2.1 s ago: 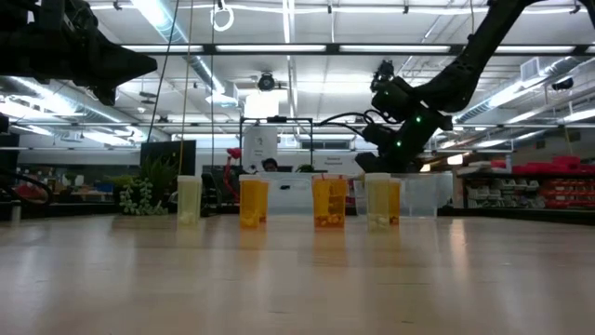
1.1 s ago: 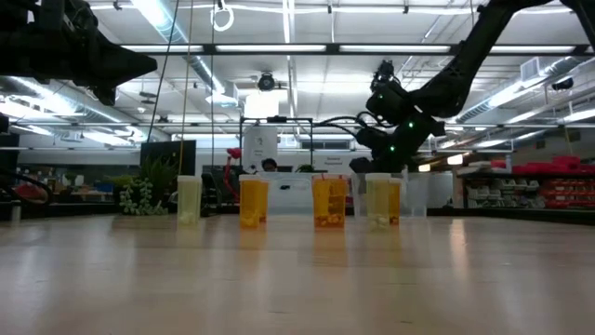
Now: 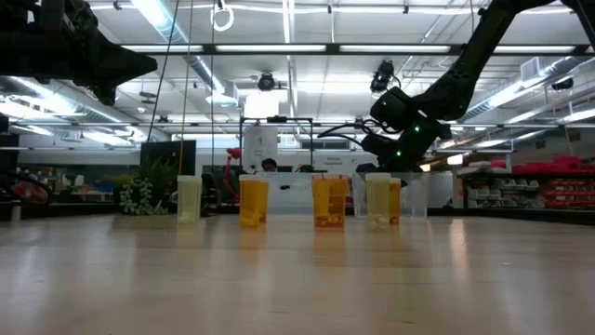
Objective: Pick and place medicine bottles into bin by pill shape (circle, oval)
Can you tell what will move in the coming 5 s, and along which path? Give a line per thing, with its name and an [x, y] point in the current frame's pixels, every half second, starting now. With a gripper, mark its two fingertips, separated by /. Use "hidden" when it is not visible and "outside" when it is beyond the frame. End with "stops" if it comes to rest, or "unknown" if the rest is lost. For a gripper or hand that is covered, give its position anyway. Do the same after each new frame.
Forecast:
robot's right gripper: [365, 202]/[376, 199] [364, 202]/[377, 198] [361, 196]/[374, 192] [366, 189]/[379, 186] [362, 166]/[376, 163] [346, 134]/[358, 137] [356, 150]/[365, 152] [381, 163]/[391, 162] [405, 191]/[418, 191] [393, 209]/[408, 207] [374, 212]/[388, 210]

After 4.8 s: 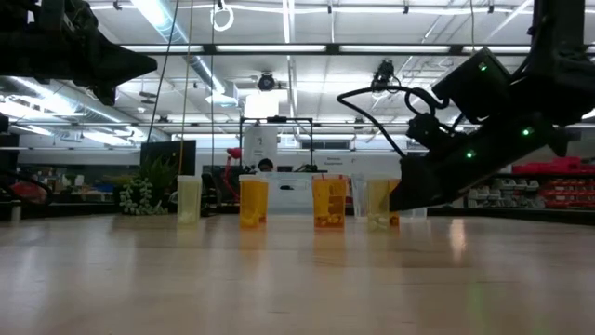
amber pill bottle: [387, 202] [386, 202] [385, 202] [390, 189] [397, 196] [399, 201] [399, 202] [396, 196] [392, 188] [376, 161] [363, 144]
robot's right gripper: [382, 210]/[397, 209] [376, 215]/[388, 213] [377, 215]/[388, 213] [382, 195]/[393, 194] [388, 212]/[400, 211] [389, 215]/[401, 214] [386, 201]/[401, 200] [392, 204]/[405, 202] [392, 200]/[402, 199] [369, 153]/[380, 154] [357, 147]/[369, 146]

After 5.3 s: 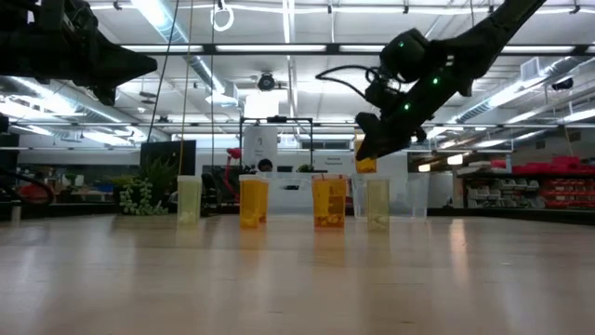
amber pill bottle: [365, 155] [374, 188] [370, 180] [363, 165] [358, 158] [354, 158] [355, 165] [358, 174] [373, 184] [388, 195] [393, 198]
robot's right gripper: [358, 160]/[370, 160] [361, 187]/[374, 187] [361, 179]/[373, 178] [356, 168]/[368, 168] [347, 157]/[359, 157] [348, 161]/[359, 161] [342, 164]/[353, 165] [351, 177]/[362, 177] [357, 181]/[369, 180] [361, 177]/[373, 175] [374, 184]/[386, 182]

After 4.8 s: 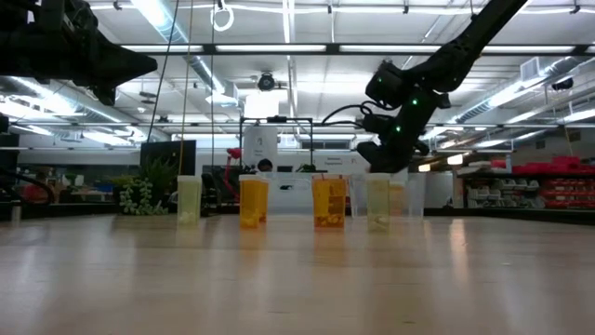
robot's right gripper: [372, 183]/[384, 180] [371, 183]/[383, 181] [363, 188]/[376, 186] [364, 191]/[378, 190] [363, 187]/[377, 186] [365, 188]/[379, 186] [364, 199]/[378, 197] [364, 201]/[380, 199] [365, 187]/[383, 184] [375, 181]/[392, 178] [378, 184]/[389, 183]

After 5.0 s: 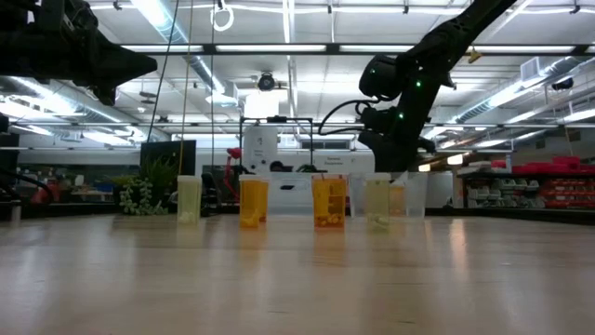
pale white-capped pill bottle: [377, 202] [377, 202] [377, 202] [377, 202] [377, 202] [377, 202] [377, 202] [377, 202] [378, 202] [382, 202] [406, 204]
robot's right gripper: [378, 184]/[389, 183] [378, 197]/[382, 197] [375, 197]/[378, 197] [376, 195]/[379, 194] [362, 172]/[365, 172] [321, 143]/[324, 145] [316, 135]/[322, 143] [334, 161]/[340, 168] [346, 174]/[350, 180] [345, 189]/[348, 191] [338, 193]/[341, 196]

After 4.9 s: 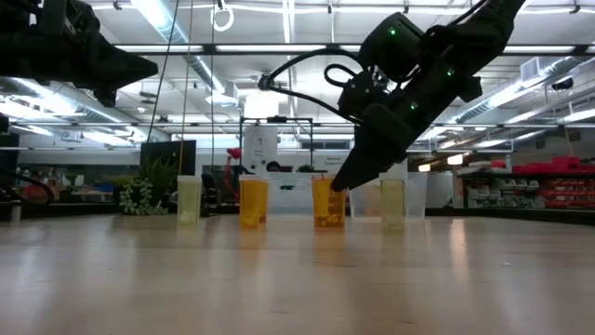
amber pill bottle: [329, 202] [329, 202] [329, 202] [329, 202] [328, 202] [329, 197] [330, 185] [335, 145] [342, 136] [349, 136] [357, 141]
pale white-capped pill bottle: [392, 202] [461, 212] [505, 218] [544, 223] [583, 228] [591, 229] stops
robot's right gripper: [336, 189]/[340, 193] [329, 207]/[334, 208] [330, 207]/[334, 209] [328, 206]/[333, 208] [329, 206]/[333, 207] [328, 205]/[332, 205] [327, 190]/[331, 192] [333, 148]/[337, 153] [341, 127]/[346, 134] [345, 136]/[352, 141] [353, 146]/[361, 150]

